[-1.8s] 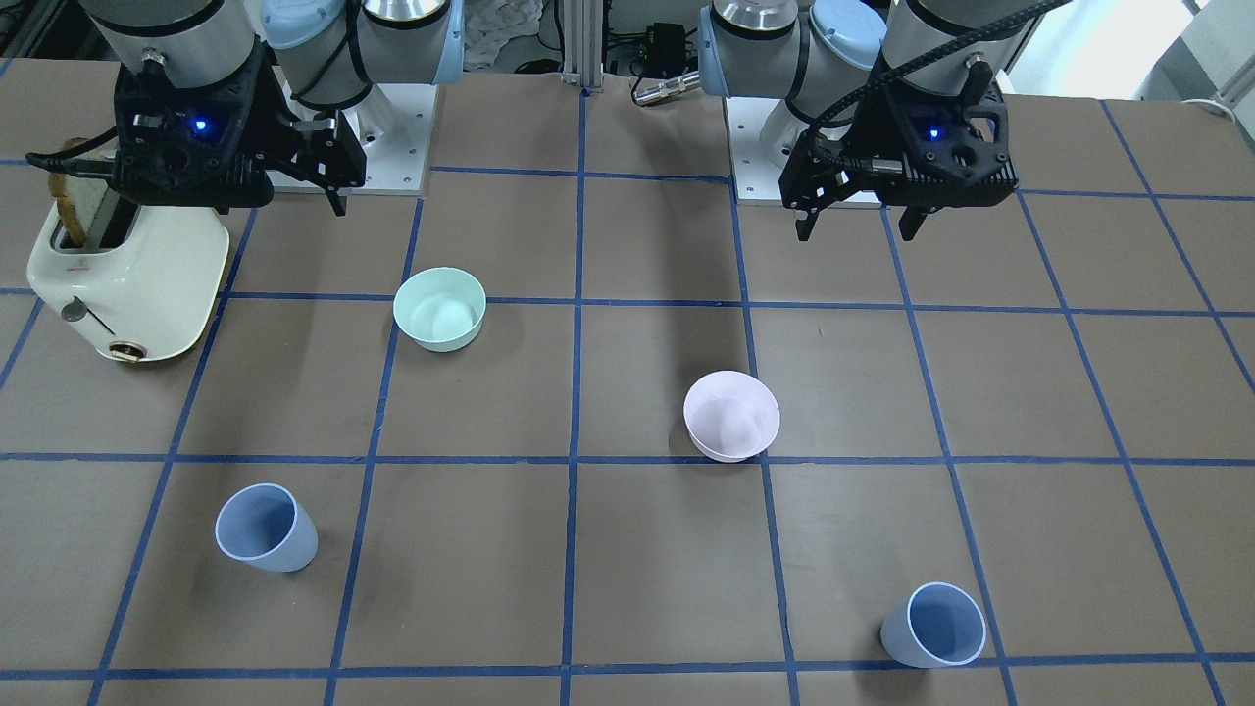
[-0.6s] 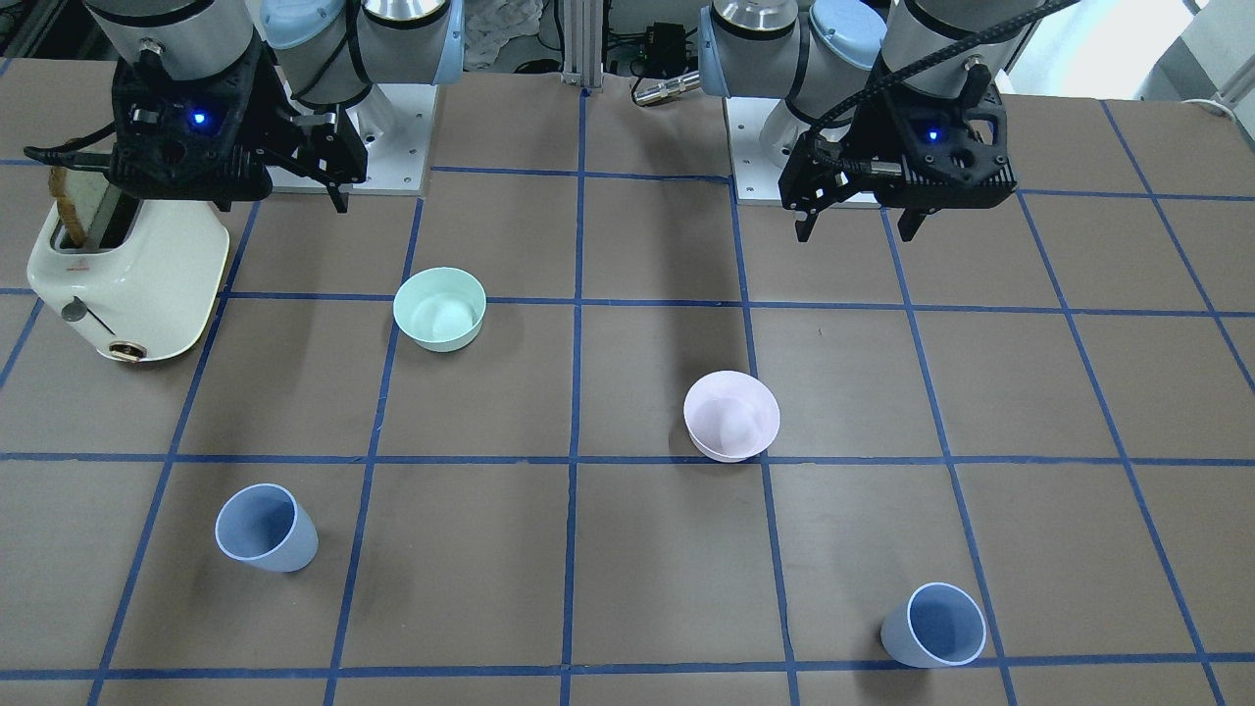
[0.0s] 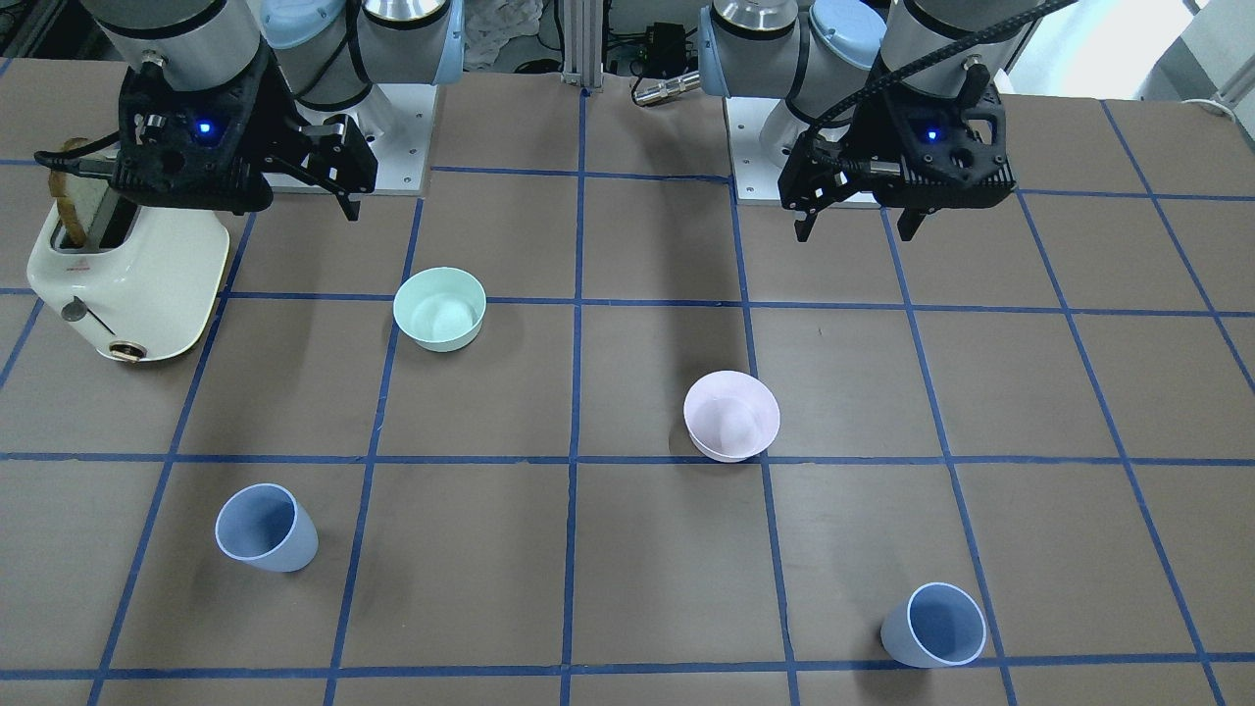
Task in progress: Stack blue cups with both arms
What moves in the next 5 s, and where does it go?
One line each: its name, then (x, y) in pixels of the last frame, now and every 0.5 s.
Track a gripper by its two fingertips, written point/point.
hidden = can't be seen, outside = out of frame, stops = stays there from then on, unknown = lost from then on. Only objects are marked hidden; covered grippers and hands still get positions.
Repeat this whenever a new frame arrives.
blue cup: (933, 626) (933, 626) (933, 626) (933, 626) (933, 626) (933, 626) (933, 626) (932, 626) (925, 623) (891, 613) (771, 594)
robot's left gripper: (895, 237)/(802, 237) (896, 237)/(803, 237) (896, 236)/(803, 237) (896, 248)/(804, 248) (914, 420)/(823, 419) (956, 590)/(863, 586) (944, 636)/(854, 628) (923, 627)/(855, 621) (897, 624)/(889, 624) (866, 606)/(862, 606) (702, 597)/(698, 597)
robot's right gripper: (352, 214)/(249, 209) (356, 233)/(255, 227) (357, 235)/(256, 230) (362, 244)/(263, 240) (365, 252)/(268, 248) (368, 264)/(271, 260) (368, 280)/(272, 277) (363, 297)/(266, 297) (343, 308)/(245, 308) (312, 328)/(214, 333) (308, 344)/(210, 350)

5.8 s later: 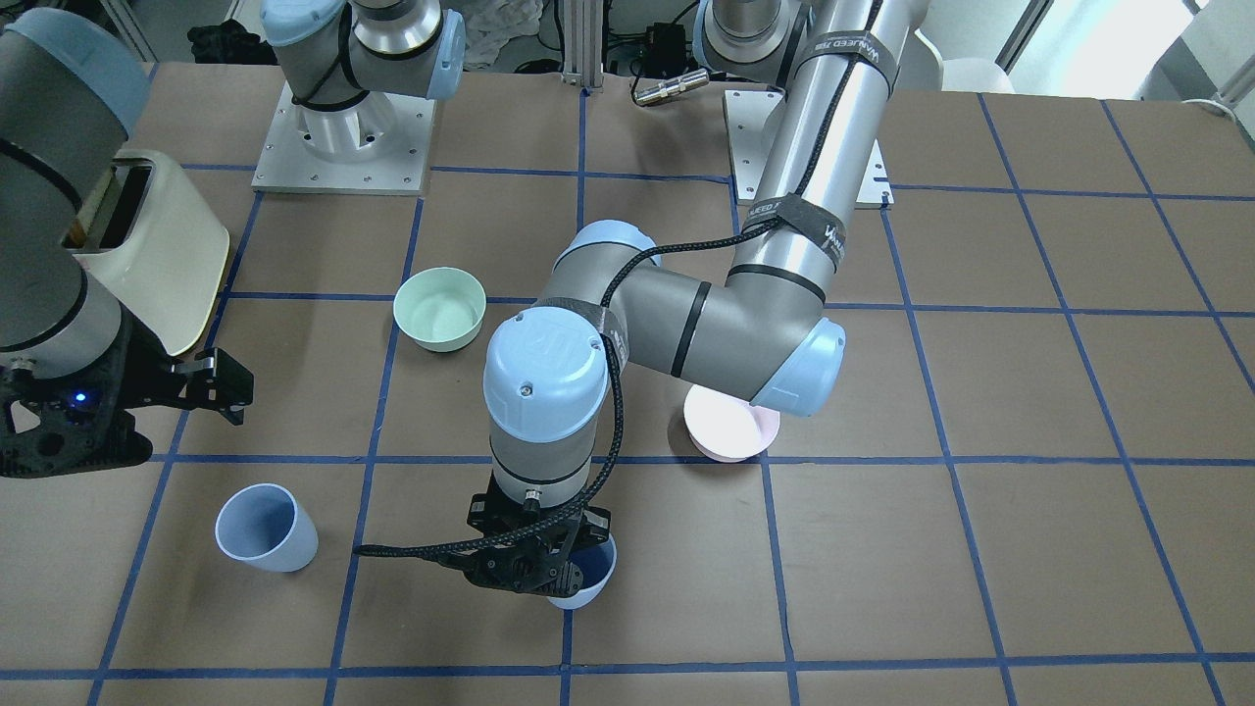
blue cup: (267, 528) (267, 528) (267, 528) (267, 528) (270, 516) (272, 504) (262, 484) (367, 456) (440, 456) (477, 479) (515, 502)
robot's left gripper: (539, 553)/(536, 553) (548, 554)/(519, 550) (607, 491)/(519, 481) (676, 305)/(580, 297) (749, 206)/(659, 207) (783, 245)/(694, 247) (841, 274)/(745, 275) (844, 268)/(747, 267) (841, 259)/(746, 257) stops
robot's right gripper: (237, 416)/(137, 429) (224, 471)/(126, 486) (242, 492)/(150, 509) (250, 496)/(176, 510) (239, 501)/(204, 508) (234, 500)/(228, 501) (218, 483)/(214, 484) (310, 446)/(305, 446) (425, 420)/(421, 420) (474, 447)/(470, 447) (490, 493)/(486, 493)

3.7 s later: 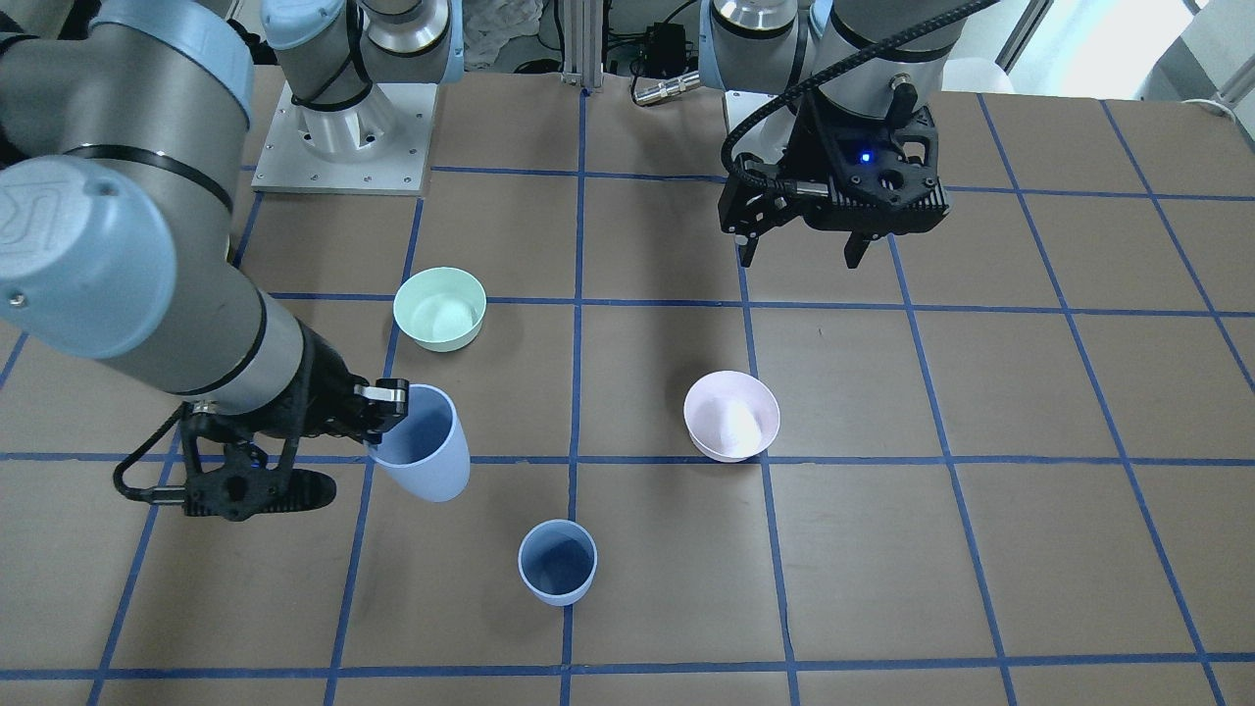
blue cup: (420, 443) (457, 466) (494, 490) (532, 513) (538, 520) (543, 526) (548, 534) (553, 544) stops
robot's right gripper: (372, 432)/(368, 433) (450, 422)/(446, 422) (483, 472)/(479, 472) (495, 500)/(491, 499) (503, 505)/(499, 504) (508, 513)/(503, 512) (508, 517)/(502, 516) (526, 519)/(480, 514) (488, 507)/(406, 504) (376, 424)/(276, 429) (347, 296)/(247, 296)

